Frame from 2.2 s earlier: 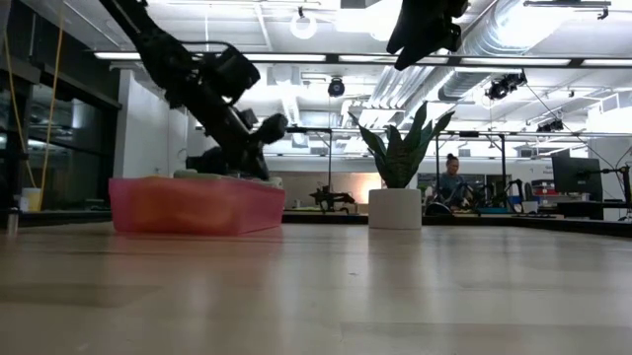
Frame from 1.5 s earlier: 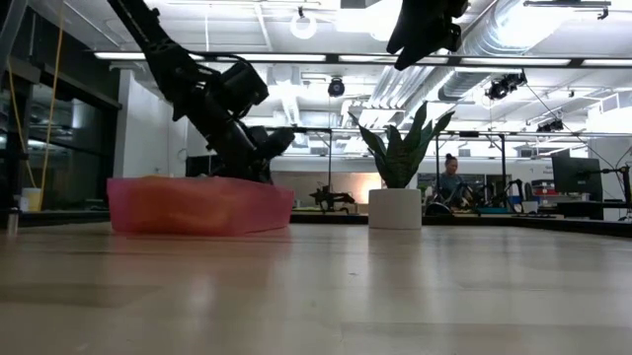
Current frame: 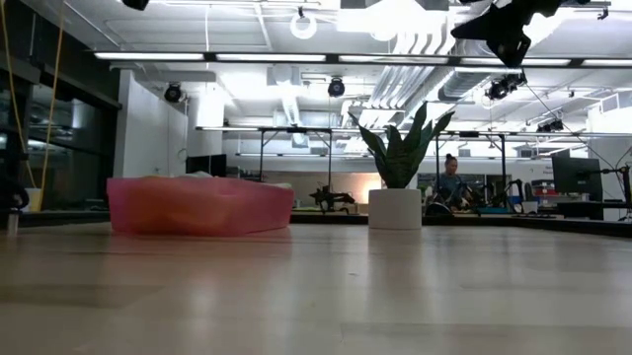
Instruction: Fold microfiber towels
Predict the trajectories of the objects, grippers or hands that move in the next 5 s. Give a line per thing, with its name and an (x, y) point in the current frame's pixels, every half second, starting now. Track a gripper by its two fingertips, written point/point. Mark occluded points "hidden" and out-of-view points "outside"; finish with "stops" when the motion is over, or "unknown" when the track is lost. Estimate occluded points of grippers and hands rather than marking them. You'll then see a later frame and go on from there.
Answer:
orange microfiber towel: hidden hidden hidden hidden hidden hidden (81, 170) (251, 173) (420, 175) (448, 181) (441, 187)
robot's left gripper: outside outside (86, 107)/(71, 95) outside outside outside (227, 46)/(227, 46) outside outside (427, 33)/(427, 33) (394, 69)/(394, 69)
robot's right gripper: (460, 3)/(453, 34) outside outside/(424, 3) outside/(421, 9) outside/(421, 9) outside/(421, 11) outside/(421, 10) outside/(490, 27) outside/(609, 58) (544, 91)/(537, 112) (534, 170)/(529, 176)

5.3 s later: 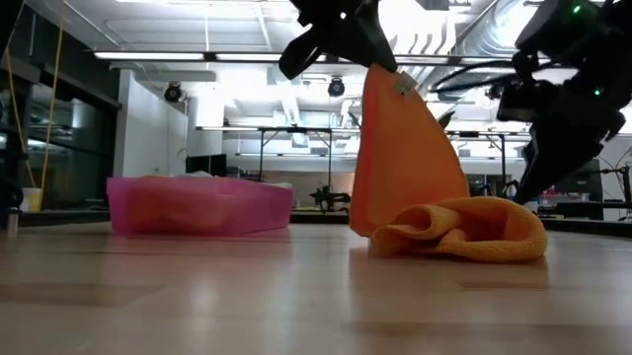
orange microfiber towel: (436, 191) (437, 191) (434, 193) (432, 163) (430, 135) (424, 113) (409, 108) (420, 125) (415, 159) (392, 145) (381, 198)
robot's left gripper: (393, 70)/(393, 70) (395, 68)/(395, 68) (386, 75)/(386, 75) (330, 56)/(330, 56) (291, 31)/(291, 31) (309, 22)/(309, 22) outside outside (187, 69)/(187, 69) outside (197, 86)/(197, 86)
robot's right gripper: (519, 198)/(516, 201) (512, 235)/(503, 232) (507, 238)/(506, 238) (493, 121)/(493, 121) (497, 24)/(497, 24) outside outside (614, 6)/(614, 6) outside outside outside

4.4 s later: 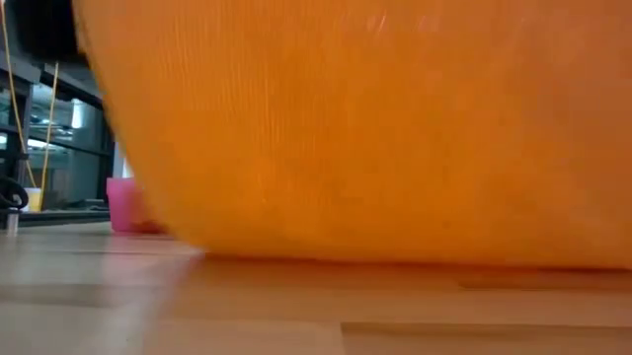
orange microfiber towel: (395, 133) (380, 192) (383, 219) (381, 237) (383, 244) (383, 253) (383, 257) (383, 257) (385, 256) (403, 255) (391, 255)
robot's left gripper: outside (215, 36)/(215, 36) (190, 138)/(190, 138) (200, 181)/(200, 181) (204, 193)/(205, 192) (197, 195)/(210, 186) (231, 113)/(242, 88) (221, 211)/(222, 209) (193, 265)/(193, 265) (229, 259)/(229, 259) (177, 236)/(177, 235)
robot's right gripper: outside outside (619, 133)/(619, 133) (592, 168)/(592, 168) (583, 170)/(583, 171) (557, 162)/(568, 175) (562, 124)/(566, 137) (623, 171)/(622, 176) (625, 234)/(625, 234) outside (630, 177)/(630, 177)

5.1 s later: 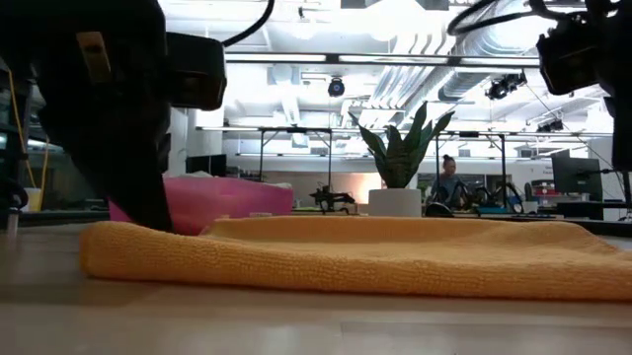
orange microfiber towel: (387, 255) (387, 255) (387, 255) (387, 255) (387, 255) (389, 255) (389, 255) (392, 255) (380, 226) (383, 223) (386, 220)
robot's left gripper: (168, 237)/(168, 237) (120, 191)/(117, 190) (136, 175)/(64, 161) (131, 183)/(21, 192) (156, 246)/(94, 277) (109, 266)/(107, 267) (100, 270)/(100, 270) (93, 273)/(92, 273) outside (111, 194)/(111, 194) (131, 200)/(131, 200)
robot's right gripper: (626, 172)/(626, 172) outside outside outside outside outside outside outside outside outside outside

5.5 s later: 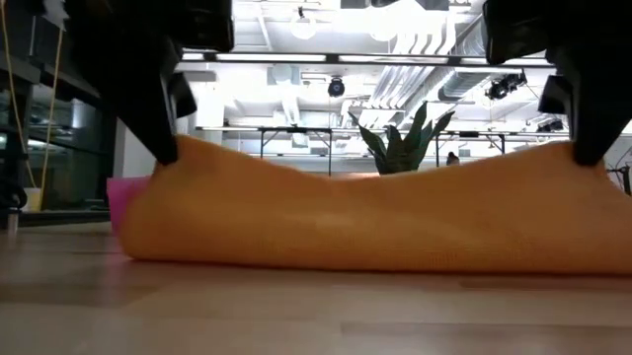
orange microfiber towel: (389, 217) (393, 221) (397, 226) (397, 231) (397, 236) (397, 238) (397, 238) (397, 238) (406, 237) (468, 236) (553, 233)
robot's left gripper: (171, 163)/(171, 163) (198, 207)/(198, 207) (199, 214)/(199, 214) (203, 212)/(203, 213) (187, 207)/(184, 212) (204, 103)/(195, 78) (185, 75)/(183, 12) (144, 171)/(165, 123) (147, 176)/(169, 130) (147, 175)/(171, 130) (159, 160)/(181, 113)
robot's right gripper: (586, 169)/(586, 169) (570, 175)/(570, 175) (580, 179)/(580, 179) (578, 177)/(578, 181) (584, 178)/(582, 183) outside outside (588, 226)/outside (540, 232)/(583, 266) (602, 252)/(603, 253) outside

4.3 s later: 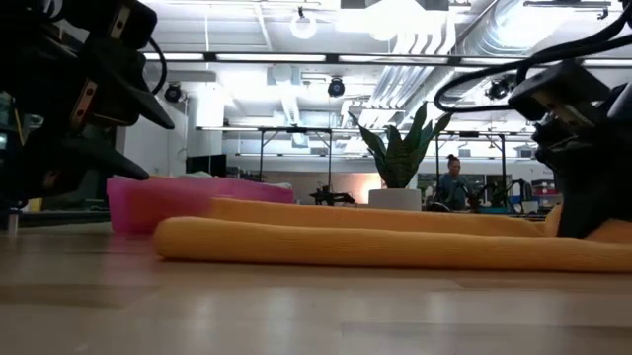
orange microfiber towel: (411, 237) (553, 235) (552, 230) (552, 225) (551, 221) (528, 209) (497, 208) (484, 212) (477, 216) (471, 218) (465, 221)
robot's left gripper: (147, 176)/(170, 130) (148, 174)/(172, 128) (254, 137)/(267, 106) (365, 208)/(366, 207) (366, 269)/(366, 269) (362, 274)/(362, 274) (363, 275)/(363, 275) (363, 276)/(363, 276) (364, 274)/(364, 274) (360, 253)/(360, 253) (314, 165)/(314, 165)
robot's right gripper: (563, 253)/(567, 256) outside outside outside (608, 152)/(608, 152) (516, 141)/(516, 141) (457, 143)/(457, 143) (428, 165)/(429, 165) (412, 144)/(441, 178) (430, 76)/(458, 116) (474, 85)/(492, 115)

